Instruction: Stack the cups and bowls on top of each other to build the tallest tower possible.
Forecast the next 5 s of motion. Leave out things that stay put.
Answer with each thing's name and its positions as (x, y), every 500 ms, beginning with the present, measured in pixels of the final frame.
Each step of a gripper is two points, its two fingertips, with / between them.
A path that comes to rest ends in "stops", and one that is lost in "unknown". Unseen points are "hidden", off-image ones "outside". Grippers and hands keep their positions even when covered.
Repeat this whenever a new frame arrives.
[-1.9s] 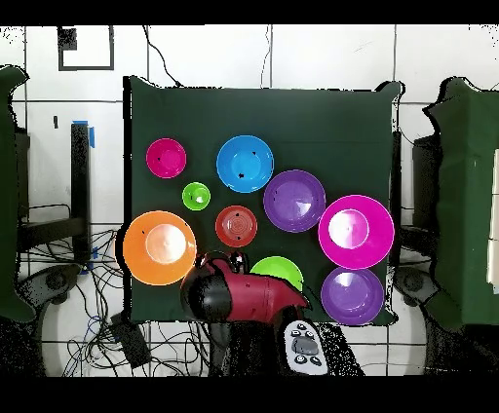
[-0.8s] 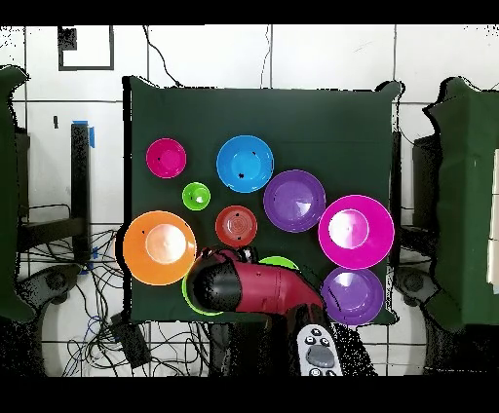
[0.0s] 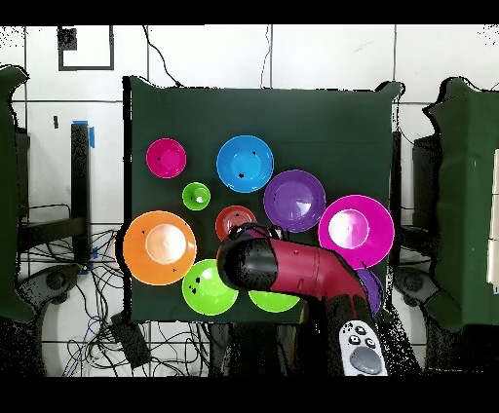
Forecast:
gripper: (251, 228)/(268, 228) (265, 218)/(283, 219) (263, 214)/(280, 214) (271, 233)/(289, 233) (282, 263)/(300, 263) (287, 266)/(304, 265) (281, 262)/(298, 260) (278, 261)/(296, 259) (283, 264)/(301, 261) (284, 265)/(301, 262) (270, 253)/(287, 249)

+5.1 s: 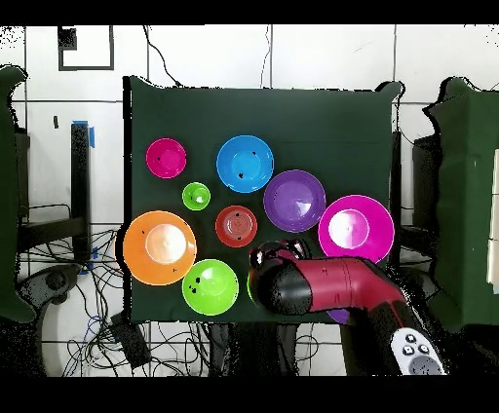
gripper: (269, 248)/(285, 244) (268, 229)/(283, 225) (278, 243)/(293, 240) (296, 269)/(312, 267) (304, 292)/(320, 289) (303, 299)/(318, 296) (301, 303)/(316, 300) (301, 305)/(316, 302) (306, 296)/(321, 294) (308, 286)/(323, 283) (310, 270)/(325, 266)

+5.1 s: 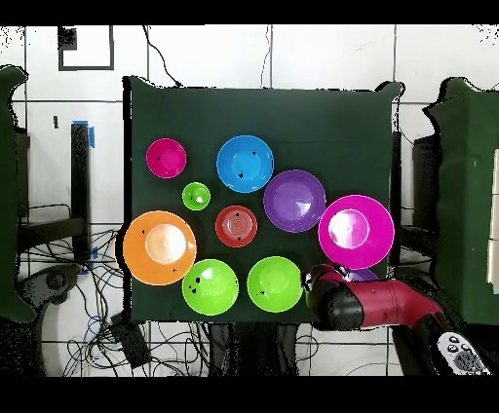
large magenta bowl: (356, 231) (356, 231) (346, 238) (333, 243) (339, 237) (357, 226) stops
gripper: (311, 267)/(326, 263) (312, 252)/(327, 247) (305, 255)/(318, 249) (302, 260)/(314, 253) (305, 259)/(317, 252) (331, 252)/(346, 247) (346, 250)/(361, 246) (340, 250)/(356, 245) (334, 257)/(349, 252) (327, 263)/(342, 258) (324, 263)/(339, 257)

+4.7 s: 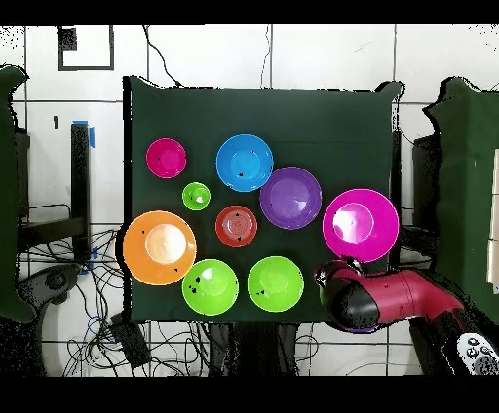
gripper: (326, 263)/(340, 257) (324, 262)/(339, 257) (322, 261)/(336, 255) (321, 261)/(336, 255) (315, 262)/(329, 255) (313, 263)/(327, 256) (326, 262)/(341, 255) (327, 261)/(342, 255) (315, 263)/(328, 256) (306, 260)/(319, 253) (307, 257)/(320, 250)

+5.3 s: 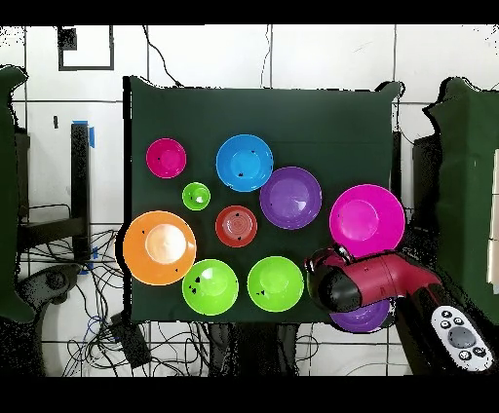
gripper: (318, 252)/(332, 246) (327, 250)/(341, 243) (327, 252)/(341, 245) (314, 268)/(328, 261) (304, 296)/(317, 289) (304, 300)/(319, 295) (317, 288)/(333, 285) (320, 280)/(336, 276) (316, 274)/(332, 270) (318, 269)/(334, 265) (317, 268)/(333, 264)

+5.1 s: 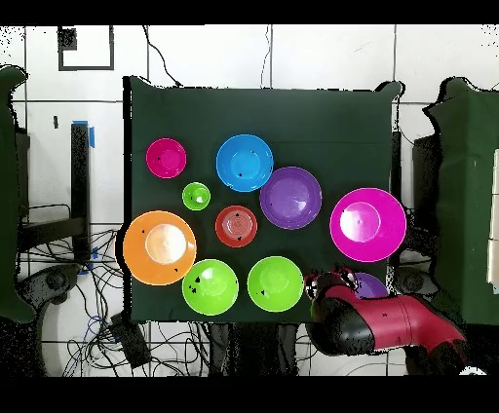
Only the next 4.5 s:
gripper: (317, 268)/(333, 264) (317, 265)/(333, 261) (321, 259)/(337, 255) (322, 255)/(338, 252) (317, 256)/(333, 253) stops

